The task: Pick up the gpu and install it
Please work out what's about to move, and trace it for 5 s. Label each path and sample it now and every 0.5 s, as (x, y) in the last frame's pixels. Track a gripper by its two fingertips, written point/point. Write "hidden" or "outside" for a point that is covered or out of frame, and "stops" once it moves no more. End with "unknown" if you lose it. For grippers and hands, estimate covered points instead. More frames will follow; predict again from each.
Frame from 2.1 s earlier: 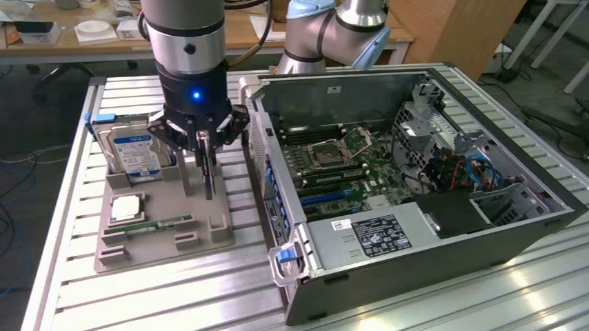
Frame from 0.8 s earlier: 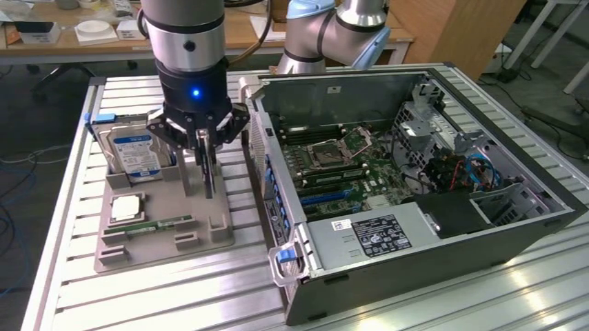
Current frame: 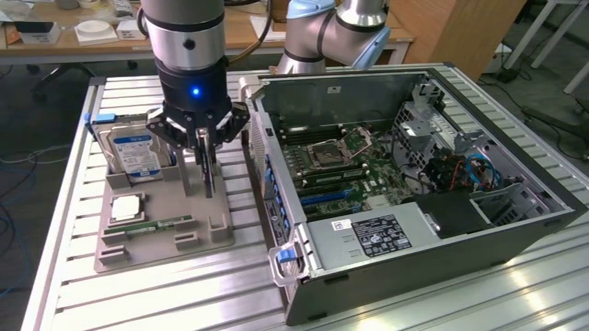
graphics card: (205, 155) (204, 153) (204, 153) (204, 152) (204, 150) (204, 147) (203, 144) (203, 141) (202, 139) (202, 137) (201, 134)
gripper: (211, 159)/(200, 161) (211, 157)/(200, 158) (211, 156)/(200, 158) (211, 156)/(200, 157) (211, 155)/(200, 157) (210, 154)/(199, 156) (210, 151)/(199, 152) (209, 143)/(198, 144) (209, 142)/(197, 143) (209, 140)/(197, 142) (208, 136)/(196, 138)

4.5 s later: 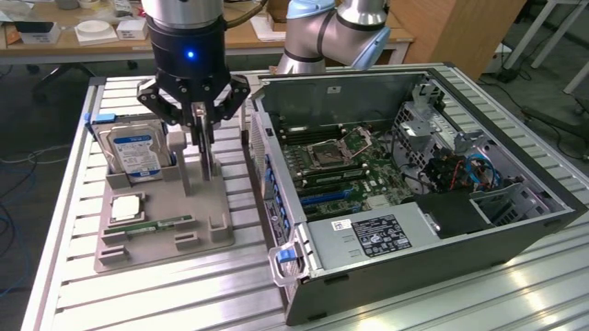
graphics card: (202, 137) (201, 134) (200, 130) (200, 125) (199, 118) (198, 112) (197, 105) (197, 104) (202, 103) (219, 102) (238, 101)
gripper: (209, 140)/(197, 142) (208, 136)/(196, 138) (208, 131)/(196, 133) (207, 128)/(195, 129) (206, 122)/(194, 123) (205, 115)/(193, 116) (204, 107)/(191, 108) (204, 107)/(191, 108) (208, 107)/(195, 108) (225, 105)/(213, 106) (242, 104)/(230, 105)

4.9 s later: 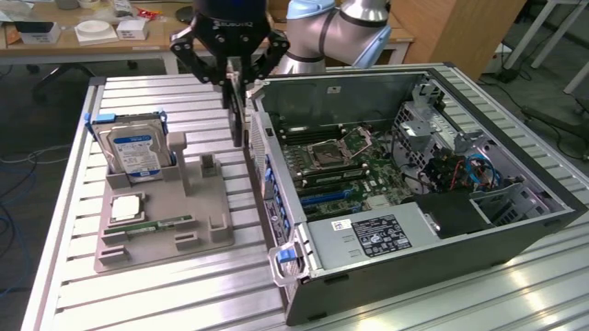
graphics card: (235, 101) (252, 100) (270, 99) (284, 99) (291, 99) (305, 100) (319, 100) (332, 101) (344, 101) (356, 101) (367, 101)
gripper: (239, 104)/(227, 105) (256, 103)/(244, 104) (272, 102)/(260, 103) (287, 102)/(276, 103) (294, 104)/(283, 104) (307, 104)/(296, 105) (322, 104)/(311, 105) (334, 104)/(324, 105) (346, 104)/(336, 105) (359, 104)/(350, 104) (370, 104)/(361, 104)

